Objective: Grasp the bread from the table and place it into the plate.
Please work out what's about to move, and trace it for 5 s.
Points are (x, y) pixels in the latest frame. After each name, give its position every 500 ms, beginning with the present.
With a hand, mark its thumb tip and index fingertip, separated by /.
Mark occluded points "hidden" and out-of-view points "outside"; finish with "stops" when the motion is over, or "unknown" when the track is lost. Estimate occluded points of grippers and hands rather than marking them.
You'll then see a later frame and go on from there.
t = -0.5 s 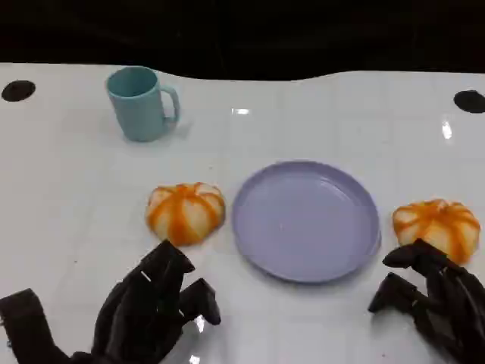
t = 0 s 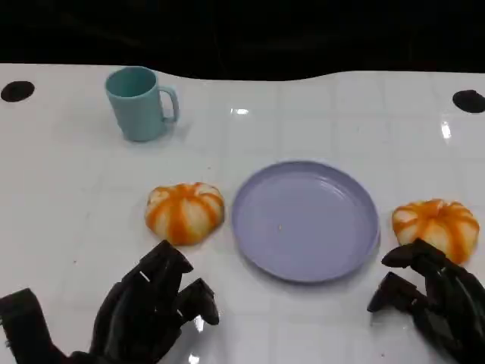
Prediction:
round orange-striped bread: (186, 214) (186, 214) (186, 214) (186, 214) (186, 214) (186, 214) (186, 214) (184, 213) (181, 212) (188, 193) (205, 163)
left black robot hand: (216, 322)/(192, 268) (216, 305)/(200, 240) (217, 288)/(208, 211) (217, 271)/(216, 182) (204, 271)/(219, 180) (189, 252)/(210, 170) (181, 245)/(202, 181) (175, 240)/(196, 188) (171, 237)/(190, 193) (180, 221)/(197, 174) (196, 196)/(211, 145)

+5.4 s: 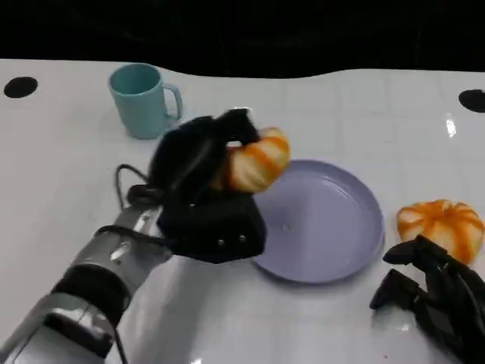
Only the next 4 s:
round orange-striped bread: (248, 162) (284, 177) (301, 206) (295, 223) (293, 231) stops
left black robot hand: (237, 196)/(255, 142) (271, 209)/(293, 152) (283, 229)/(314, 183) (283, 217)/(311, 162) (282, 206)/(302, 141) (270, 196)/(271, 140) (239, 241)/(221, 189) (220, 287)/(194, 231) (215, 309)/(186, 253)

